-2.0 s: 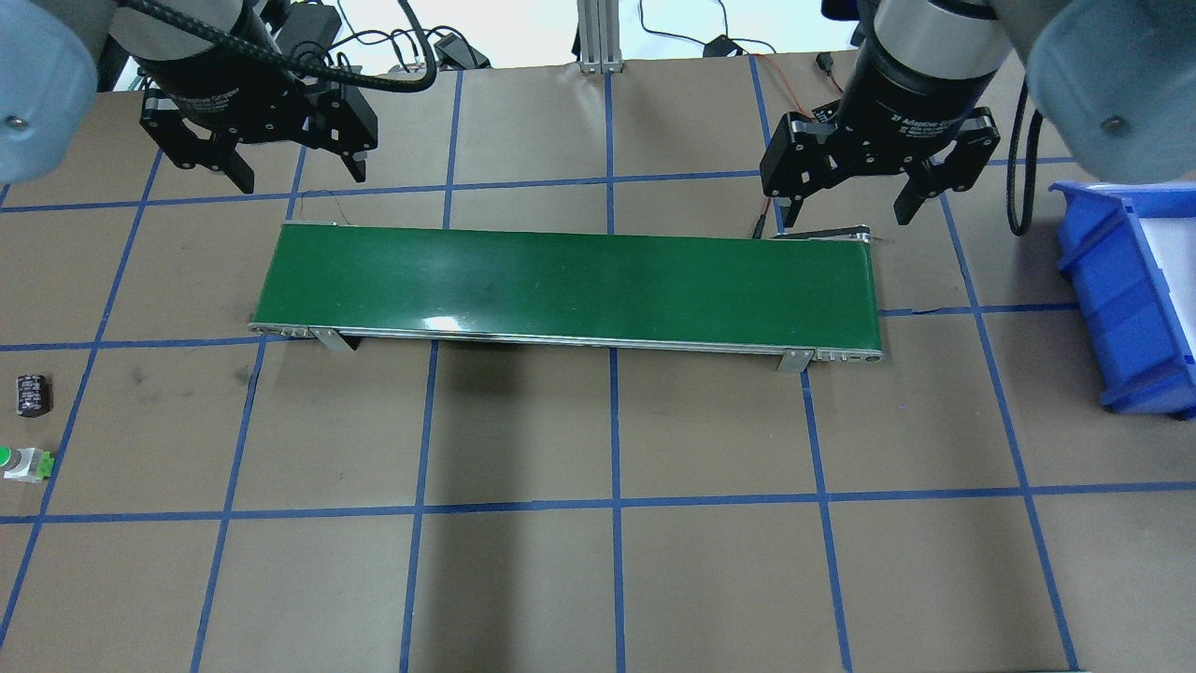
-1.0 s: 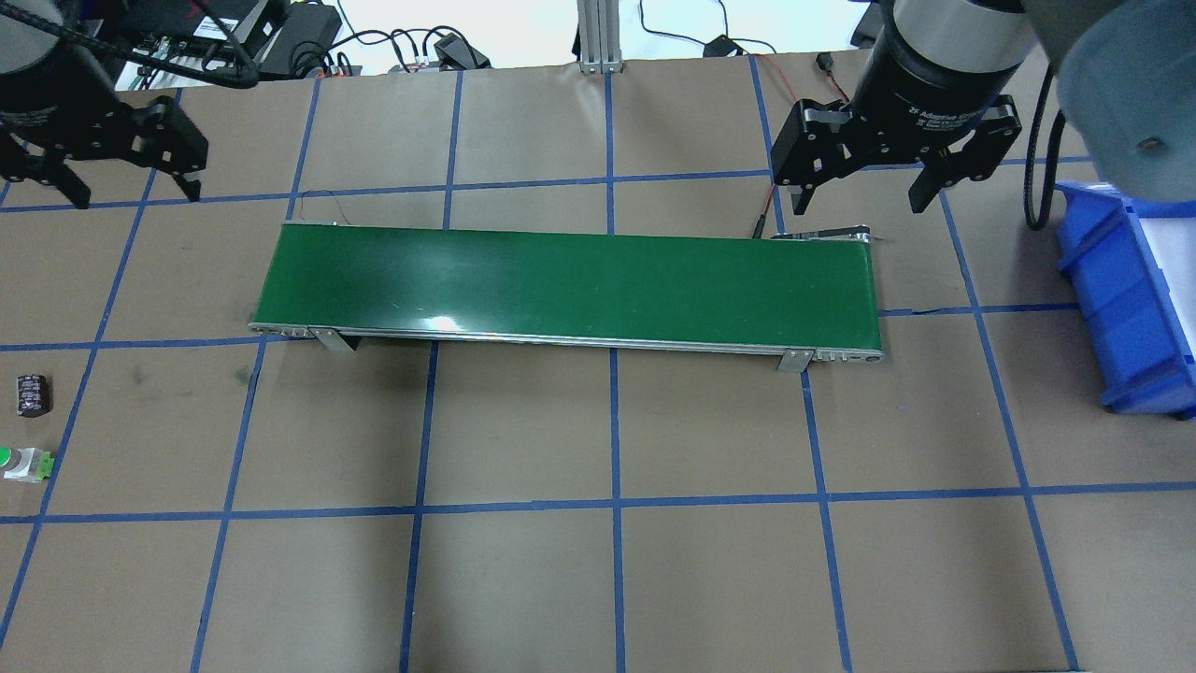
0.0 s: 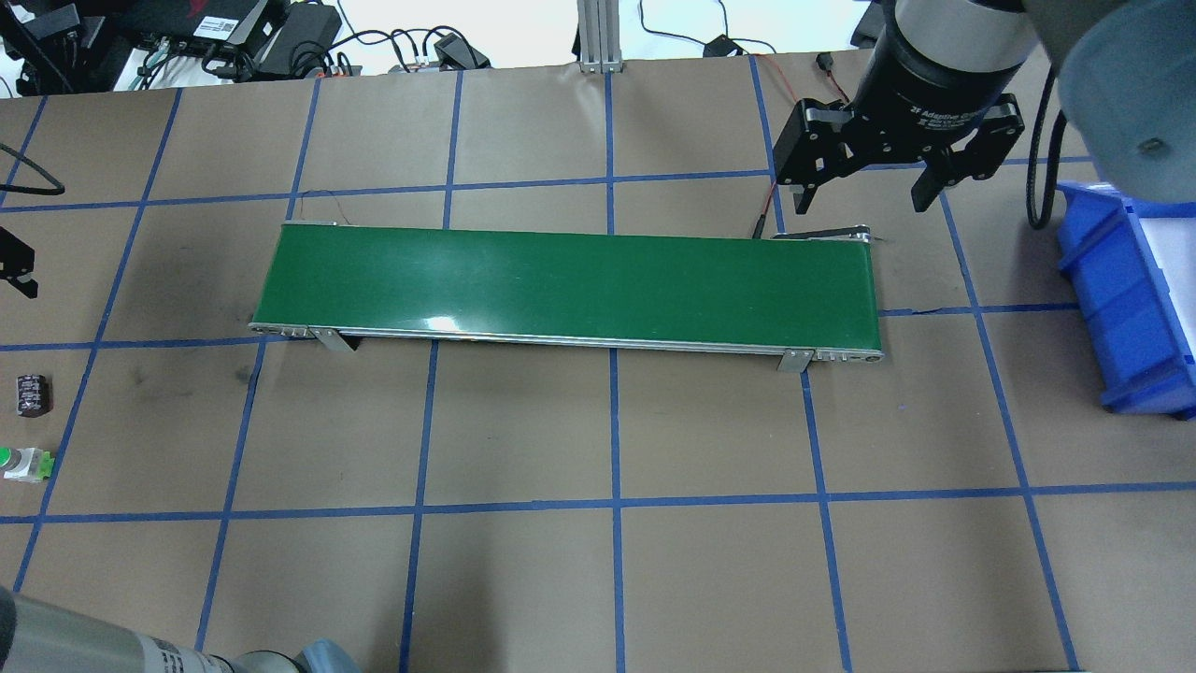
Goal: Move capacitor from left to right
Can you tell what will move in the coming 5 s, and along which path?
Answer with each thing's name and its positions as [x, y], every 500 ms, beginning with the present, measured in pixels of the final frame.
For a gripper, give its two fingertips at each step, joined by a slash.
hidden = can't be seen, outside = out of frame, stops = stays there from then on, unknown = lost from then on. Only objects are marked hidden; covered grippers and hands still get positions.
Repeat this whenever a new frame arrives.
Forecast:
dark cylindrical capacitor: [32, 394] [32, 394] [32, 394] [32, 394] [32, 394] [32, 394] [33, 394] [40, 388] [35, 363] [111, 299] [219, 263]
robot's left gripper: outside/[30, 294] outside/[31, 322] outside/[50, 345] [11, 406]/[75, 379] [6, 410]/[71, 384] [7, 407]/[71, 384] [20, 406]/[69, 390] [32, 400]/[55, 394] [19, 382]/[42, 376] [95, 302]/[118, 301] [214, 262]/[237, 264]
robot's right gripper: [803, 204]/[910, 203] [805, 204]/[912, 202] [839, 192]/[946, 194] [854, 189]/[960, 195] stops

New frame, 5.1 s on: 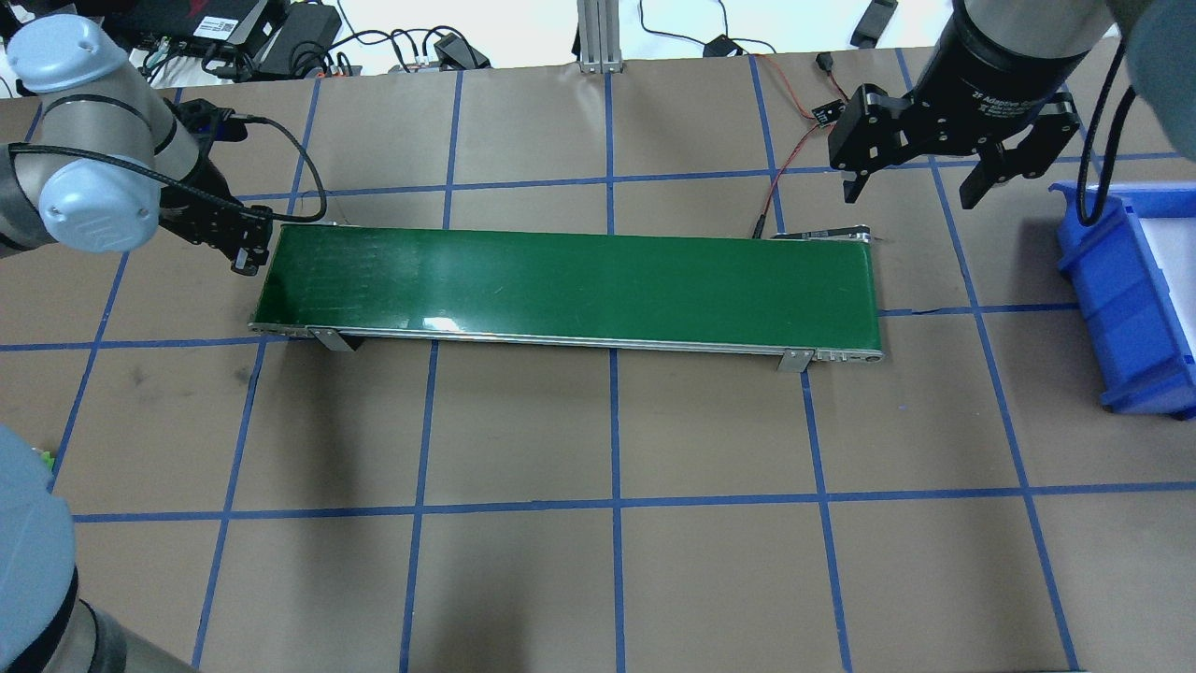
dark cylindrical capacitor: [247, 258] [282, 262] [292, 265] [314, 264] [333, 265] [366, 269] [397, 269] [429, 271] [456, 271] [485, 272] [514, 273]
robot's left gripper: [238, 260]/[261, 261] [276, 266]/[299, 266] [285, 272]/[307, 271] [295, 263]/[335, 258] [297, 253]/[366, 248] [251, 246]/[339, 240] [240, 233]/[338, 228] [234, 199]/[334, 196] [226, 181]/[327, 179] stops
robot's right gripper: [852, 194]/[958, 200] [852, 194]/[958, 200] [852, 194]/[958, 200] [853, 193]/[959, 196] [855, 191]/[961, 192] [834, 192]/[930, 194] [800, 236]/[881, 238] [787, 265]/[862, 267] [779, 274]/[852, 276] [752, 279]/[822, 285] [747, 278]/[816, 285]

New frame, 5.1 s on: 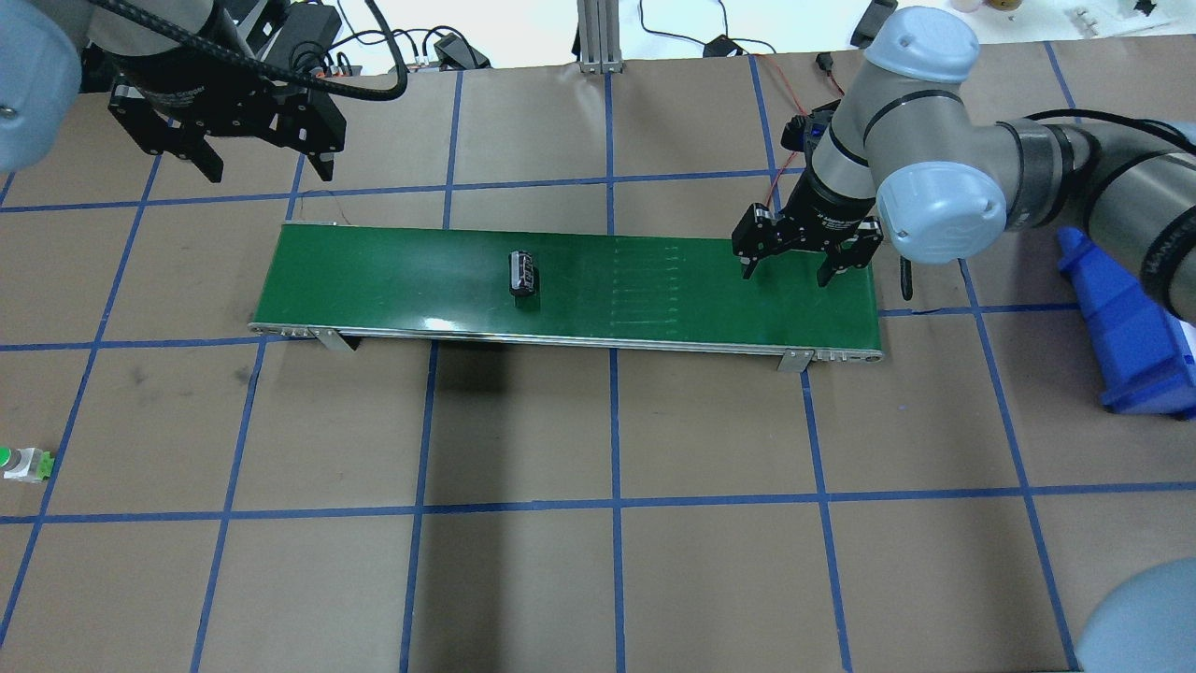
dark cylindrical capacitor: [521, 273] [553, 274] [583, 275] [614, 276] [645, 278] [678, 279] [710, 280] [741, 281] [772, 282] [792, 282] [931, 232]
robot's right gripper: [747, 275]/[816, 283] [745, 276]/[814, 284] [745, 277]/[813, 284] [745, 277]/[813, 285] [744, 275]/[812, 284] [743, 272]/[811, 283] [742, 271]/[810, 282] [739, 272]/[806, 282] [746, 279]/[805, 285] [774, 285]/[799, 286] [878, 222]/[904, 219]

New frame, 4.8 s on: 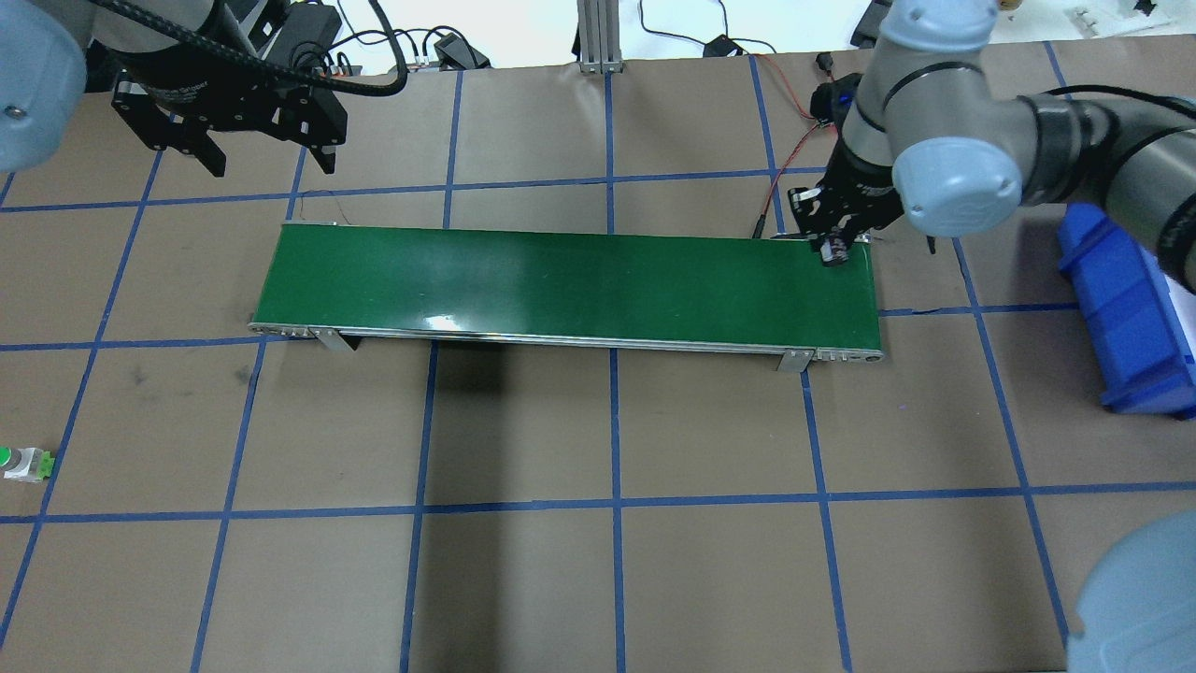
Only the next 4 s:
dark cylindrical capacitor: [833, 247] [1038, 216] [1150, 229] [1178, 277] stops
robot's right gripper: [806, 254]/[831, 253] [985, 201]/[1013, 196] [1170, 225]/[1194, 216] [1173, 281]/[1194, 272] [1181, 275]/outside [1174, 221]/outside [1004, 192]/[1095, 164] [818, 216]/[921, 198] [783, 228]/[887, 211]

